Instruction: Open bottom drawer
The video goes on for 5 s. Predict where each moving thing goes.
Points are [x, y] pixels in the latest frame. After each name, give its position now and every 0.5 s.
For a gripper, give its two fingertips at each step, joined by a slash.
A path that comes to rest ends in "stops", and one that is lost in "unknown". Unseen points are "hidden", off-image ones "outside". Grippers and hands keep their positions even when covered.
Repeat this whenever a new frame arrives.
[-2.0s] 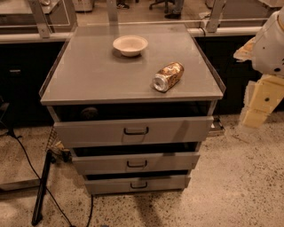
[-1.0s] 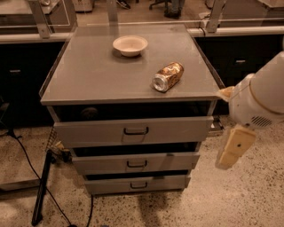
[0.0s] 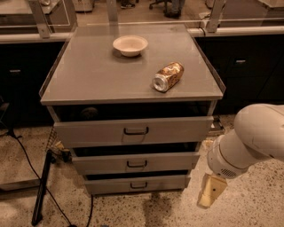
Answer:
robot gripper with yellow fingers: [204, 143]/[202, 207] [203, 152]/[200, 213] [200, 166]/[197, 221] [196, 167]/[194, 221] [192, 168]/[191, 220] [189, 170]/[188, 220] [185, 174]/[184, 219] [183, 176]/[182, 219] [181, 177]/[180, 220] [177, 180]/[177, 221] [174, 180]/[174, 220]

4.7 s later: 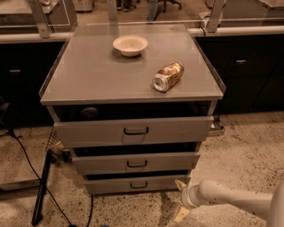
robot gripper with yellow fingers: [176, 180]/[176, 221] [173, 180]/[174, 219] [170, 179]/[171, 216] [168, 177]/[170, 214] [165, 175]/[168, 211] [162, 174]/[166, 210] [160, 173]/[164, 209] [159, 173]/[163, 209] stops

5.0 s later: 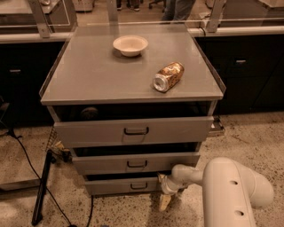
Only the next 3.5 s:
grey drawer with black handle: [138, 182] [138, 183] [138, 185] [138, 187] [138, 189] [138, 191] [138, 193] [138, 197]
robot gripper with yellow fingers: [158, 174]/[162, 210] [159, 176]/[163, 211] [162, 178]/[166, 213] [162, 181]/[166, 215] [162, 184]/[167, 218] [163, 187]/[168, 221] [165, 191]/[170, 225] [166, 196]/[172, 225]

